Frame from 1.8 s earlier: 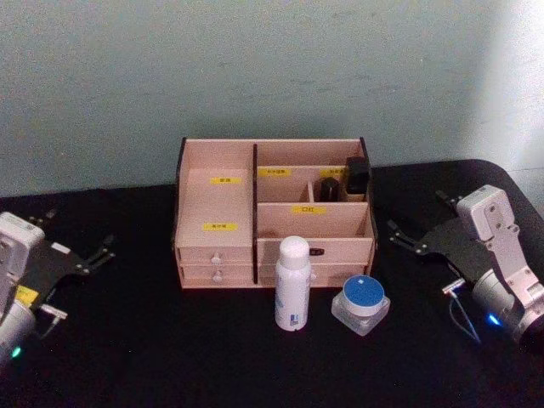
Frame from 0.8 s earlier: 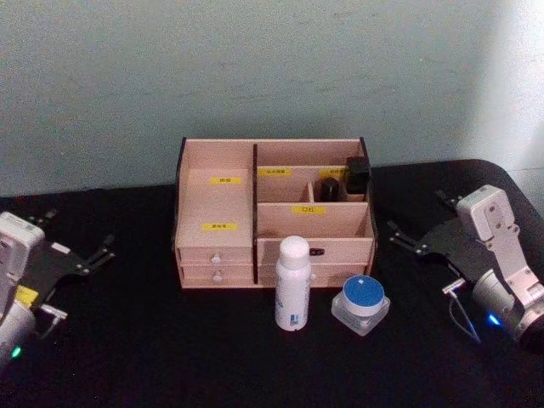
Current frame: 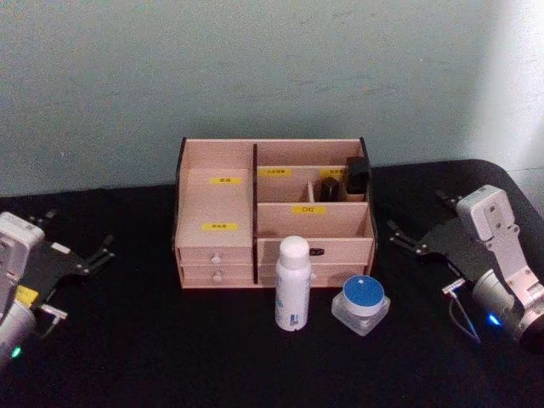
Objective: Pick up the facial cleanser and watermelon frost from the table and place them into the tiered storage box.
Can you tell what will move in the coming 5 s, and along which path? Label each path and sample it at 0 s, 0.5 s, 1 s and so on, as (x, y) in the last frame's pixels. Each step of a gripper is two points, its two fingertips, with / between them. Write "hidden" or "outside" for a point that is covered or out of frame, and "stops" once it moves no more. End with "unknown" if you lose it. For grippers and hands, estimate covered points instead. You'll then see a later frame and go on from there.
robot's right gripper: (393, 224)/(439, 195) (393, 224)/(439, 195) (402, 216)/(450, 188) (389, 232)/(432, 193) (353, 291)/(385, 239) (332, 310)/(359, 260) (319, 305)/(345, 258) (303, 301)/(328, 256) (286, 293)/(311, 251) (277, 294)/(302, 254) (271, 296)/(296, 257)

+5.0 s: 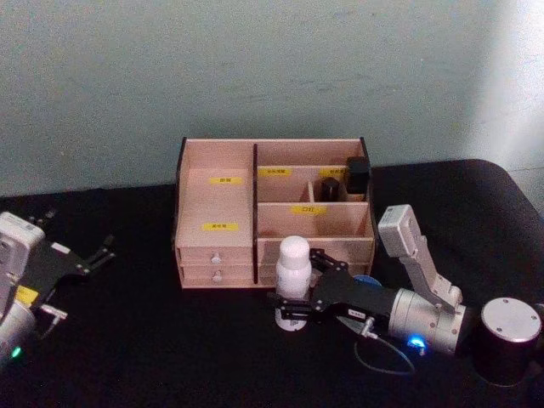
white spray bottle: (292, 285) (292, 285) (292, 285) (293, 284) (298, 272) (303, 213) (306, 160) (300, 154) (296, 152) (295, 163) (294, 170)
robot's right gripper: (271, 296)/(296, 257) (271, 296)/(296, 257) (274, 289)/(292, 262) (276, 287)/(291, 264) (280, 278)/(294, 253) (290, 200)/(308, 180) (288, 161)/(308, 144) (279, 151)/(299, 135) (278, 151)/(298, 136) (279, 164)/(297, 149) (278, 174)/(297, 159)

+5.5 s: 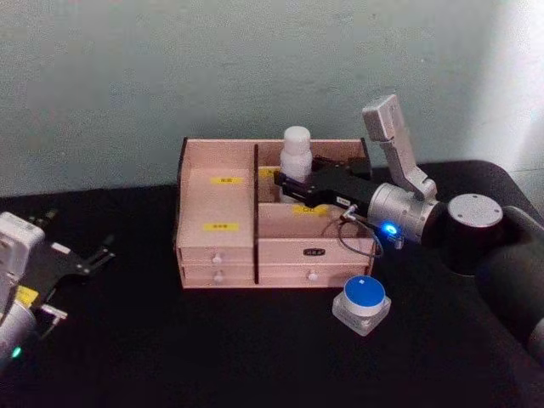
robot's right gripper: (279, 176)/(297, 161) (277, 178)/(299, 160) (273, 182)/(305, 157) (281, 165)/(314, 139) (304, 166)/(337, 137) (336, 211)/(367, 176) (364, 271)/(392, 229) (370, 306)/(398, 266) (363, 313)/(390, 276) (355, 313)/(382, 278) (354, 313)/(381, 278)

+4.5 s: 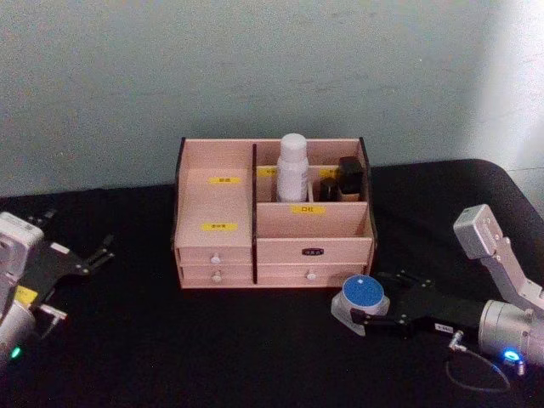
clear cream jar with blue lid: (361, 304) (361, 304) (361, 304) (361, 304) (361, 304) (361, 304) (361, 304) (360, 304) (358, 306) (355, 307) (331, 300)
robot's right gripper: (355, 313)/(382, 278) (354, 313)/(381, 278) (352, 312)/(378, 278) (351, 314)/(376, 279) (351, 312)/(377, 278) (351, 312)/(377, 278) (351, 312)/(377, 278) (353, 307)/(372, 282) (353, 307)/(372, 282) (351, 311)/(369, 285) (330, 307)/(345, 278)

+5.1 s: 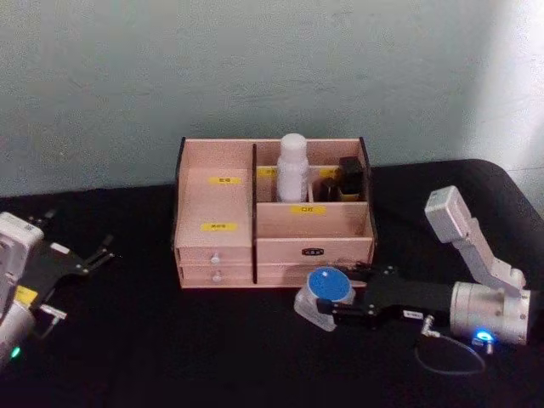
clear cream jar with blue lid: (326, 298) (285, 269) (249, 233) (236, 216) (223, 200) (218, 195) stops
robot's right gripper: (322, 302)/(338, 273) (282, 274)/(297, 244) (245, 236)/(262, 209) (219, 206)/(239, 182) (210, 193)/(231, 172) (209, 196)/(230, 175) (209, 197)/(231, 175) (208, 197)/(231, 175) (205, 201)/(235, 172) (212, 193)/(242, 163) (250, 240)/(275, 202)

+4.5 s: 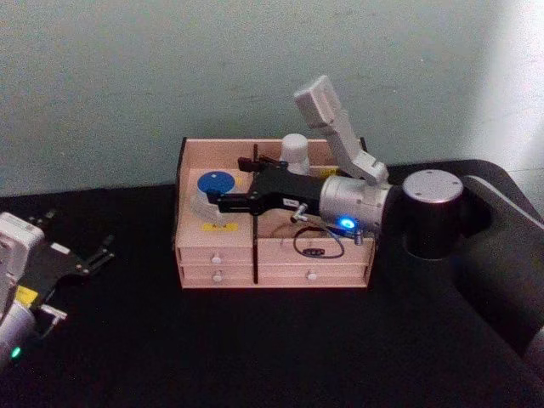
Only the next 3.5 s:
robot's right gripper: (212, 193)/(242, 163) (250, 240)/(275, 202) (352, 215)/(389, 187) (424, 179)/(478, 163) (415, 210)/(466, 195) stops

